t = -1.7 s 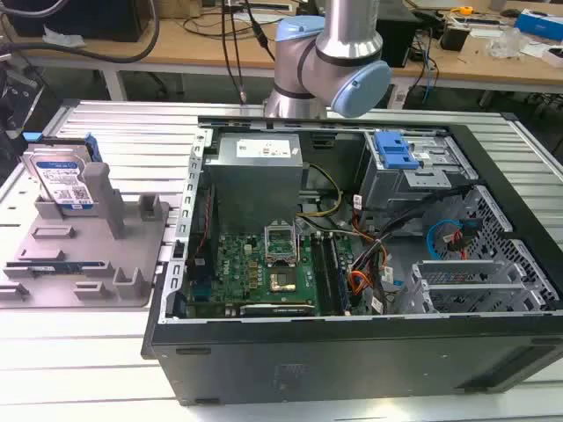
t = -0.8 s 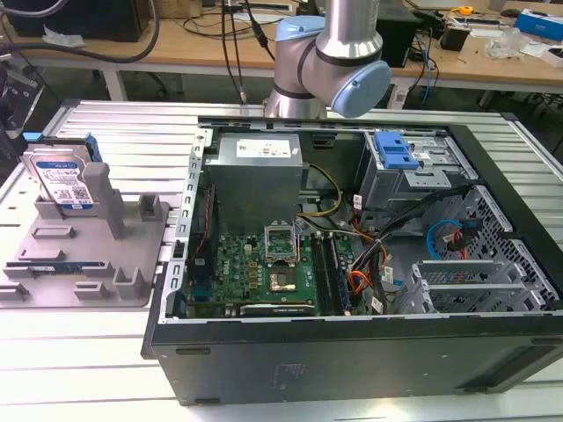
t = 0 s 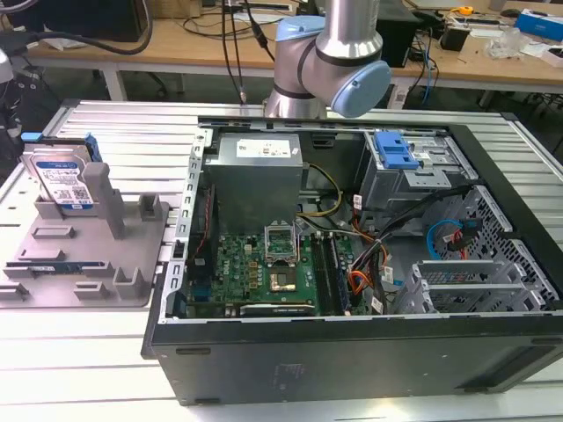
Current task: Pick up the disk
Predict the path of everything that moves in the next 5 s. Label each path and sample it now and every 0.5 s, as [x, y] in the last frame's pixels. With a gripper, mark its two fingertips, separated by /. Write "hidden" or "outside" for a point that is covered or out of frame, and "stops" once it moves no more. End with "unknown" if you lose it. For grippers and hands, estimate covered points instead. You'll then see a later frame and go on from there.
robot gripper: [20, 158]/[26, 143] [31, 153]/[27, 139] [37, 149]/[29, 137] [39, 147]/[31, 136] [36, 146]/[33, 137] [33, 145]/[36, 137] [30, 144]/[38, 137] [28, 142]/[38, 133] [25, 140]/[38, 129] [22, 137]/[38, 124] [19, 135]/[37, 119]

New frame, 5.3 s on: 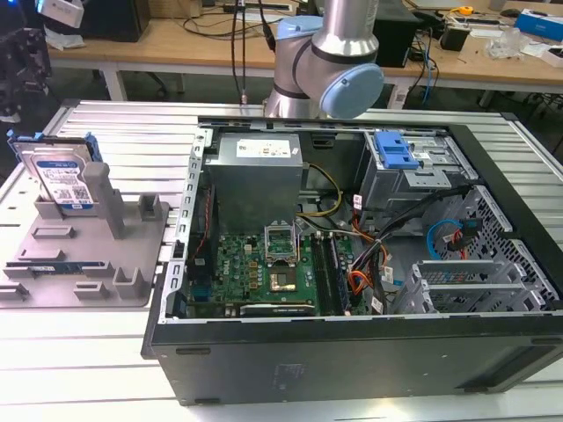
robot gripper: [18, 134]/[37, 116] [17, 137]/[35, 119] [16, 140]/[33, 121] [15, 144]/[32, 124] [15, 146]/[31, 125] [17, 147]/[32, 127] [19, 149]/[34, 129] [22, 152]/[36, 133] [24, 156]/[37, 135] [26, 158]/[39, 137] [28, 160]/[40, 139]

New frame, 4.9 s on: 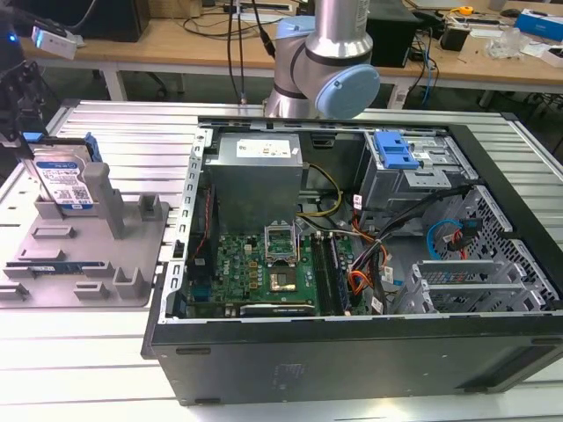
hard disk in blue caddy: [63, 175] [63, 175] [63, 175] [63, 175] [63, 175] [63, 175] [63, 175] [63, 175] [62, 171] [57, 162] [53, 153]
robot gripper: [27, 159]/[40, 139] [29, 161]/[41, 141] [30, 163]/[42, 143] [31, 166]/[43, 145] [32, 167]/[43, 147] [33, 167]/[43, 149] [34, 166]/[42, 151] [35, 166]/[41, 153] [32, 161]/[38, 150] [26, 150]/[31, 139] [19, 138]/[24, 128]

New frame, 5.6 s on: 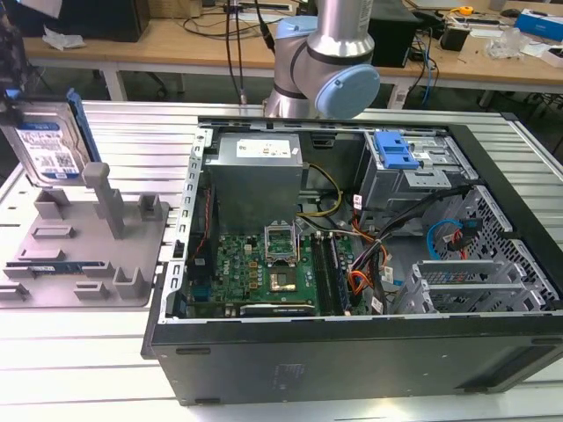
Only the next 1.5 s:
hard disk in blue caddy: [48, 142] [38, 119] [29, 97] [20, 77]

